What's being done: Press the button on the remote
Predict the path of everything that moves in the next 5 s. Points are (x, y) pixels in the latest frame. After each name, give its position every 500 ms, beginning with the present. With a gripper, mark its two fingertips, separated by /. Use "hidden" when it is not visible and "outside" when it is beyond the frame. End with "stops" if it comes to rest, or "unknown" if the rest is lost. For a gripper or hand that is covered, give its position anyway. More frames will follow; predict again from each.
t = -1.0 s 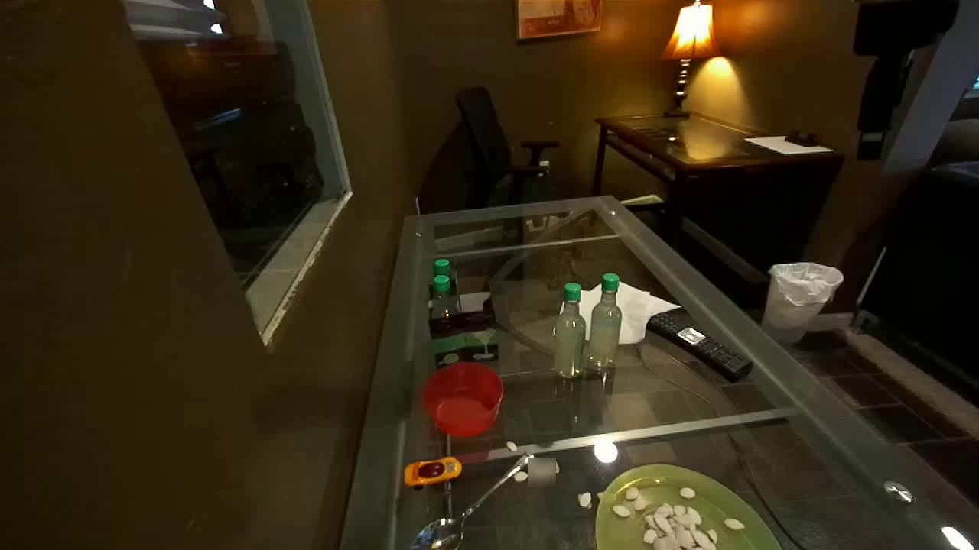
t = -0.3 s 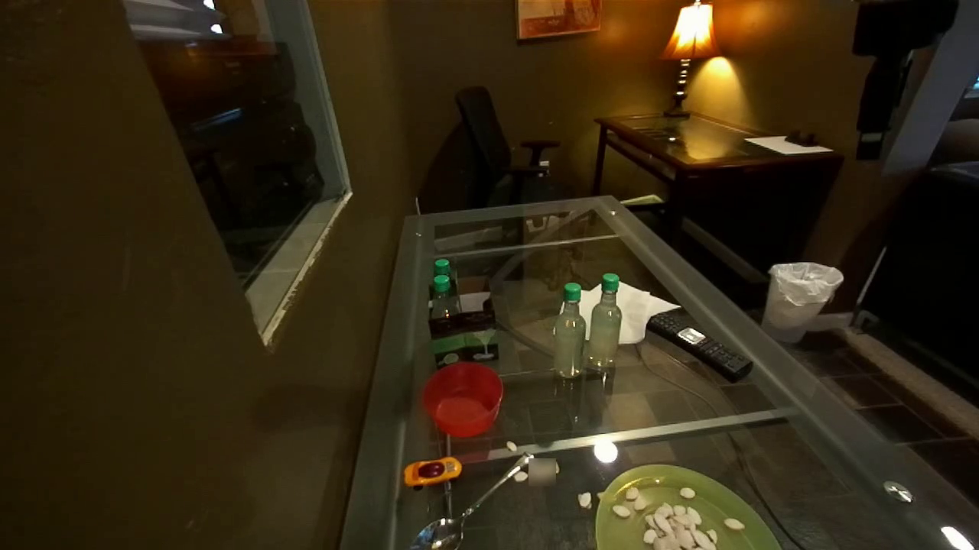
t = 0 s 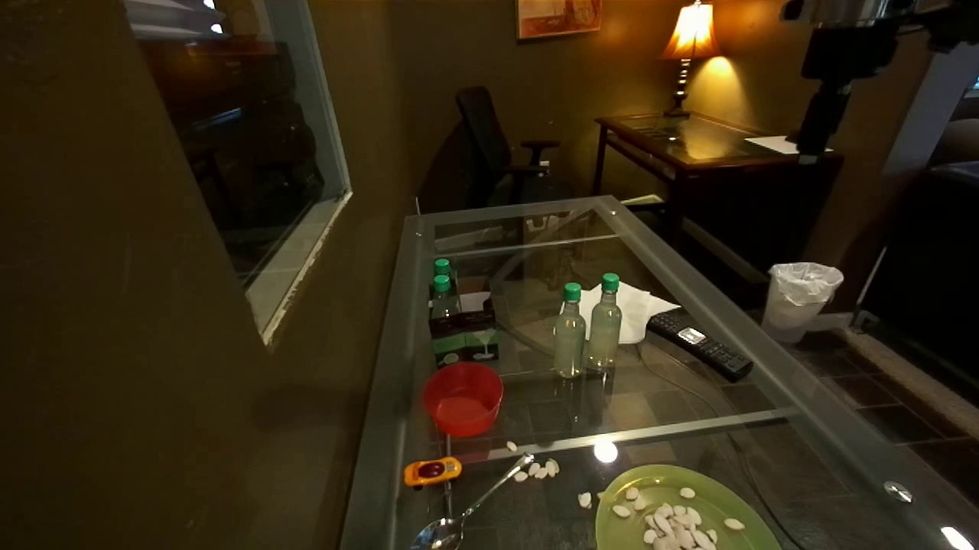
gripper: (811, 162)/(801, 181) (747, 241)/(737, 244) (726, 270)/(724, 270) (702, 285)/(702, 285) (697, 288)/(697, 288) (684, 308)/(684, 308) (675, 315)/(674, 315) (670, 319)/(670, 319) stops

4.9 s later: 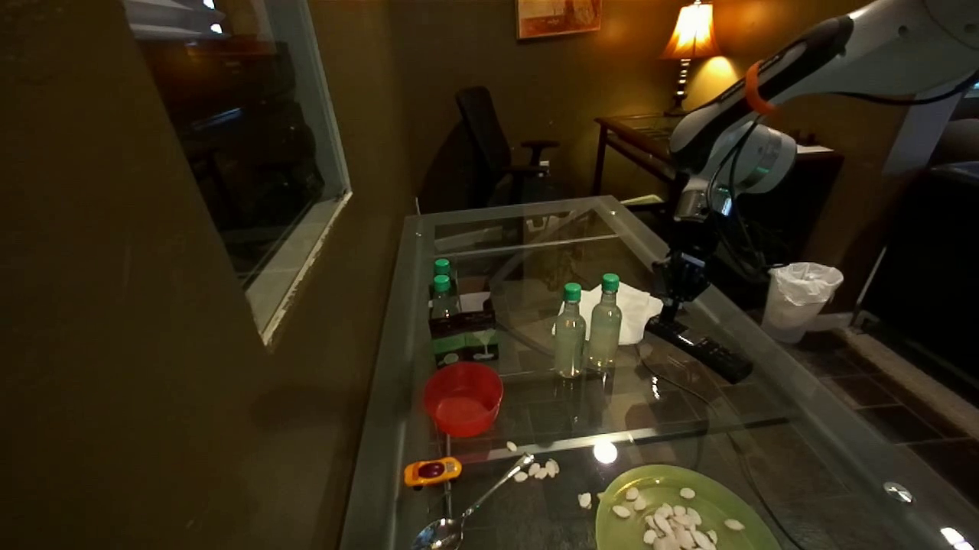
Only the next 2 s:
gripper: (670, 322)/(670, 322) (664, 318)/(664, 318) (667, 298)/(666, 299) (697, 275)/(683, 285) (701, 254)/(678, 275)

